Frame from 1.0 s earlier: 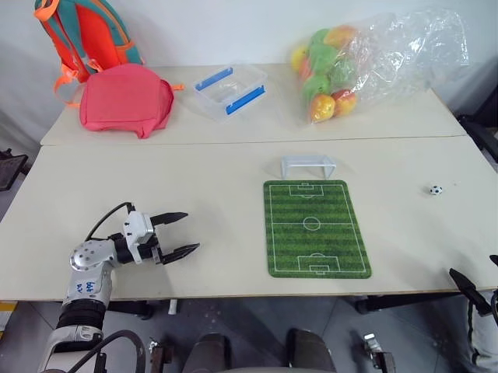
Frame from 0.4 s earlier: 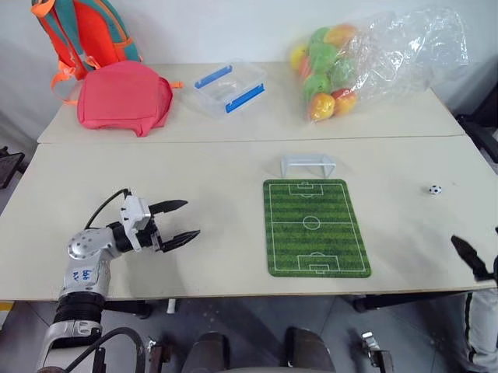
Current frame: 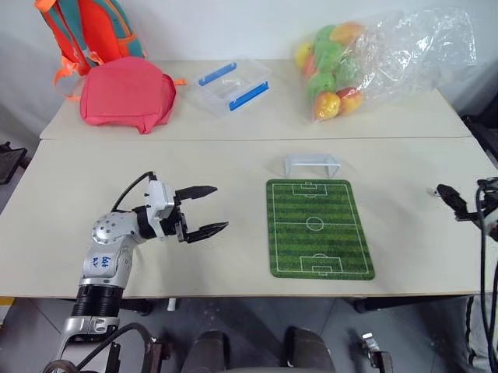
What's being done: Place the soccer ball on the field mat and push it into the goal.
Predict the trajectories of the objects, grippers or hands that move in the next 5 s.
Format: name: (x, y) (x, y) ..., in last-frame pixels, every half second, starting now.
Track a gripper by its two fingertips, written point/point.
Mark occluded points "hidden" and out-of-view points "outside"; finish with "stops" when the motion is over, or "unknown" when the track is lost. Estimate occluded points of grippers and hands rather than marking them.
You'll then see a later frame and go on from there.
small black-and-white soccer ball: (436, 190) (436, 190) (436, 190) (408, 168) (326, 247) (319, 256) (319, 262) (319, 262) (319, 262) (319, 262) (319, 244)
left gripper: (218, 189)/(229, 223) (211, 199)/(224, 235) (211, 197)/(226, 232) (211, 204)/(222, 240) (223, 219)/(227, 257) (226, 229)/(230, 268) (225, 228)/(230, 267) (226, 224)/(232, 263) (229, 219)/(236, 257) (233, 219)/(240, 256) (236, 217)/(241, 255)
right gripper: (437, 185)/(478, 181) (413, 195)/(447, 185) (413, 189)/(437, 185) (393, 169)/(406, 162) (316, 254)/(317, 241) (310, 263)/(310, 250) (312, 269)/(310, 255) (311, 270)/(310, 254) (313, 268)/(311, 246) (317, 265)/(316, 250) (324, 249)/(325, 245)

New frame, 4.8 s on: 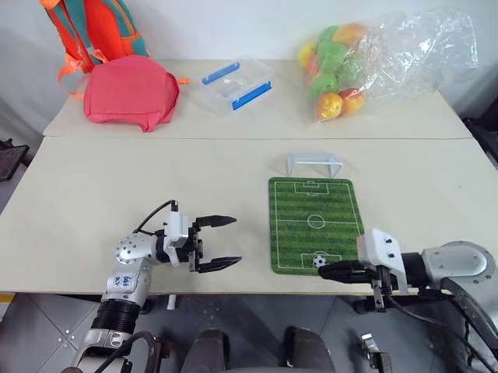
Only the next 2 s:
small black-and-white soccer ball: (319, 262) (318, 217) (317, 175) (314, 162) (314, 162)
left gripper: (237, 220)/(242, 258) (235, 213)/(241, 250) (233, 204)/(239, 241) (221, 198)/(229, 232) (205, 199)/(214, 230)
right gripper: (318, 273)/(318, 269) (334, 213)/(334, 209) (354, 173)/(355, 169) (387, 221)/(392, 210) (413, 253)/(428, 230)

